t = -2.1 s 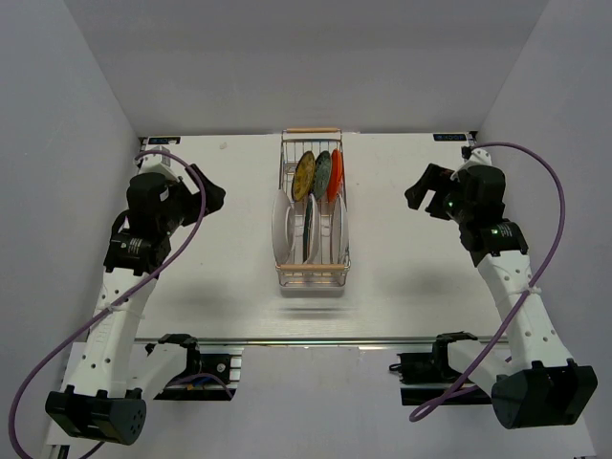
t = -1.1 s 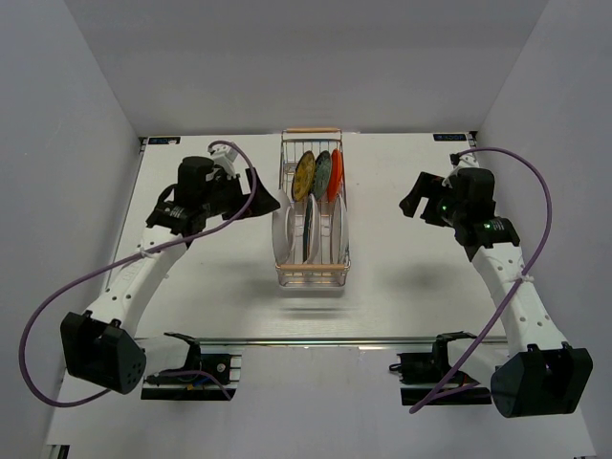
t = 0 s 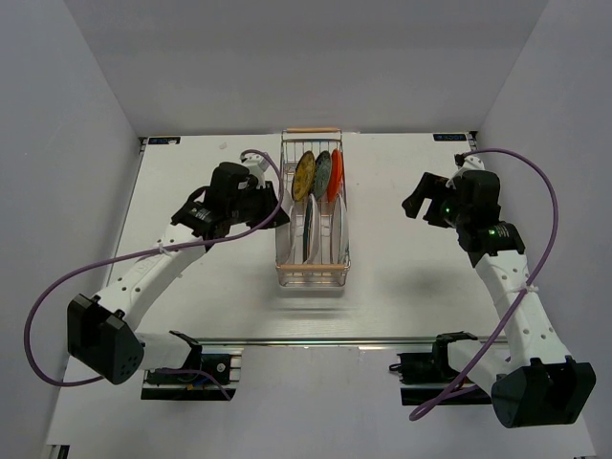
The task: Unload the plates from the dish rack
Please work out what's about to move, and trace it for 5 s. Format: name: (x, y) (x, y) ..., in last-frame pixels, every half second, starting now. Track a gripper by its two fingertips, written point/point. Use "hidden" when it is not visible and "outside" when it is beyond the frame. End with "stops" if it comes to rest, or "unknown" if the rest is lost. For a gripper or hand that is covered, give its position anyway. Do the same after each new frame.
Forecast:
white plate with red pattern: (285, 226) (289, 213) (284, 189) (224, 178) (206, 219) (200, 228) (199, 233) stops
robot's left gripper: (286, 219)/(289, 219) (290, 216)/(291, 216) (292, 175)/(292, 175) (235, 166)/(236, 165) (217, 220)/(218, 219) (219, 221)/(222, 221) (222, 228)/(233, 228) (219, 218)/(248, 214) (282, 180)/(307, 180) (307, 212)/(332, 212) (312, 222)/(323, 222)
robot's right gripper: (404, 202)/(433, 209) (405, 203)/(433, 209) (405, 203)/(433, 210) (406, 206)/(435, 213) (405, 214)/(434, 221) stops

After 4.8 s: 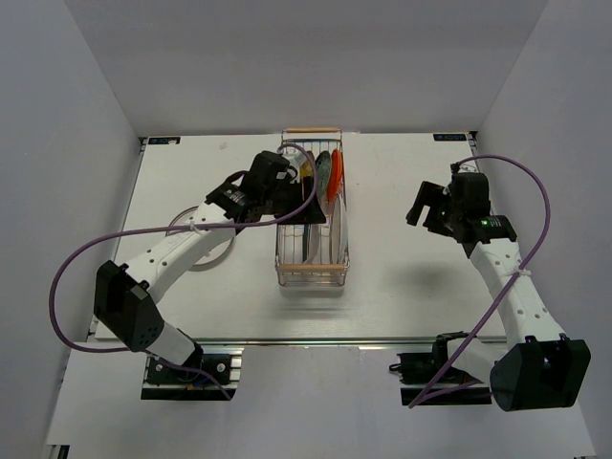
white plate with green rim: (311, 229) (311, 229) (306, 211) (287, 163) (242, 184) (200, 220) (198, 228) (197, 234) stops
robot's left gripper: (308, 220)/(326, 220) (318, 222)/(319, 222) (317, 214)/(317, 214) (304, 159)/(304, 159) (247, 177)/(247, 177) (221, 207)/(222, 207) (226, 215)/(227, 215) (214, 218)/(236, 216) (229, 190)/(261, 185) (319, 195)/(341, 198) (341, 205)/(361, 208)

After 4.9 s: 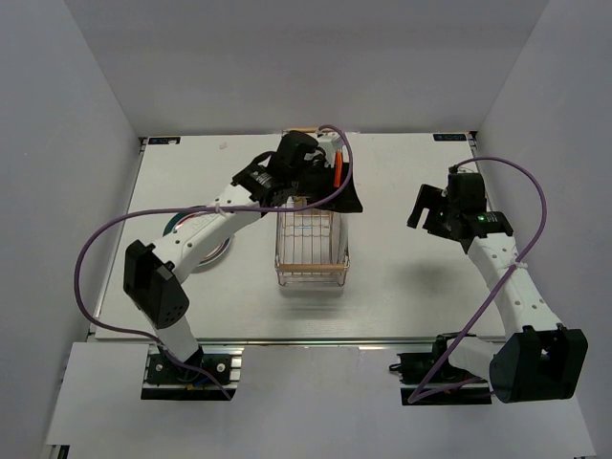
white plate with red pattern: (339, 229) (339, 229) (339, 229) (338, 222) (336, 193) (263, 170) (200, 203) (197, 219) (200, 229) (197, 234) (197, 234)
robot's left gripper: (341, 204)/(361, 208) (339, 213)/(354, 215) (343, 218)/(347, 219) (345, 213)/(348, 213) (350, 181)/(351, 181) (275, 149)/(276, 149) (222, 195)/(223, 195) (218, 208)/(219, 208) (213, 217)/(231, 216) (208, 212)/(237, 207) (211, 205)/(241, 192)
robot's right gripper: (410, 220)/(440, 229) (410, 220)/(440, 229) (411, 221)/(441, 230) (412, 220)/(442, 229) (412, 220)/(442, 229) (412, 220)/(442, 229) (411, 222)/(441, 231) (410, 224)/(440, 233) (410, 224)/(440, 233) (410, 225)/(440, 234) (397, 203)/(425, 210)

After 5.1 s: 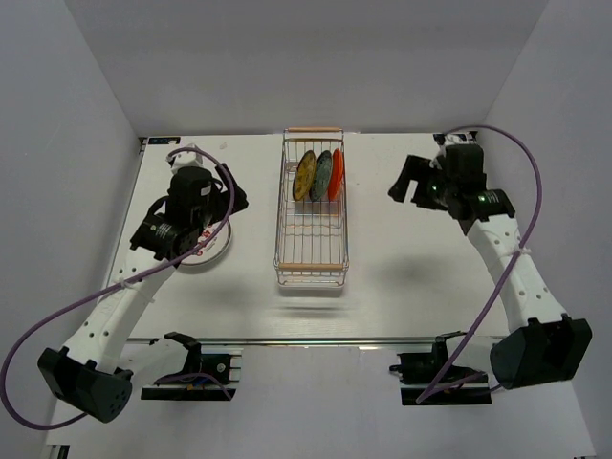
small yellow plate: (303, 176) (303, 176) (303, 176) (303, 176) (303, 176) (307, 172) (320, 149) (394, 194) (398, 222) (398, 231) (399, 231)
robot's left gripper: (213, 206)/(243, 193) (212, 219)/(242, 206) (205, 223)/(236, 209) (206, 225)/(236, 211) (205, 225)/(235, 211) (206, 226)/(236, 211) (206, 226)/(236, 212) (208, 226)/(238, 213) (214, 226)/(244, 214) stops
robot's right gripper: (389, 191)/(417, 197) (296, 159)/(323, 156) (296, 162)/(323, 161) (299, 172)/(318, 171) (308, 168)/(315, 168) (315, 163)/(318, 163) (334, 135)/(337, 136) (421, 189)/(423, 190) (412, 222)/(419, 227) (415, 220)/(437, 235) (366, 148)/(396, 153)

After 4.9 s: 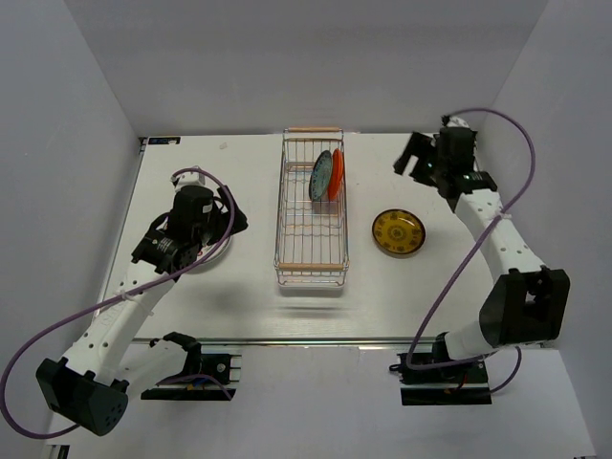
small blue-green plate: (320, 176) (320, 176) (320, 176) (320, 176) (320, 176) (320, 175) (322, 171) (357, 157) (396, 169) (403, 213) (403, 227)
robot's right gripper: (396, 165)/(423, 174) (318, 161)/(348, 160) (306, 164)/(336, 159) (308, 167)/(335, 163) (311, 168)/(335, 165) (325, 167)/(334, 167) (332, 163)/(334, 163) (339, 134)/(341, 134) (421, 158)/(423, 158) (421, 225)/(422, 226) (425, 223)/(426, 224)

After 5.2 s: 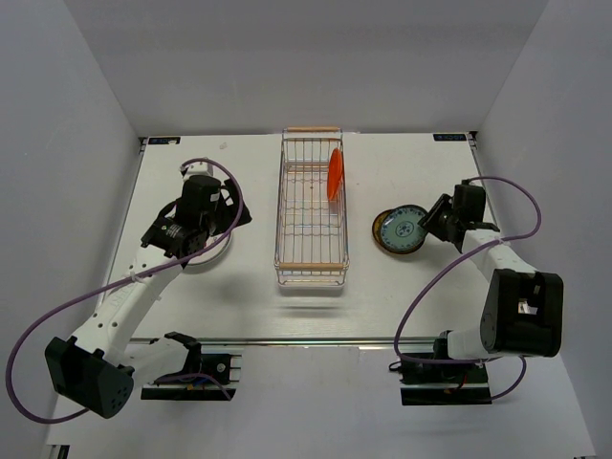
small orange plate: (335, 175) (335, 175) (335, 175) (335, 175) (335, 175) (335, 175) (335, 175) (334, 170) (323, 134) (378, 162) (400, 219)
robot's right gripper: (420, 222)/(428, 227) (414, 226)/(434, 239) (410, 193)/(438, 203) (341, 160)/(371, 158) (322, 165)/(349, 161) (327, 166)/(343, 164) (339, 164)/(342, 163) (339, 160)/(342, 160) (344, 121)/(345, 121) (419, 157)/(420, 157) (425, 221)/(426, 221)

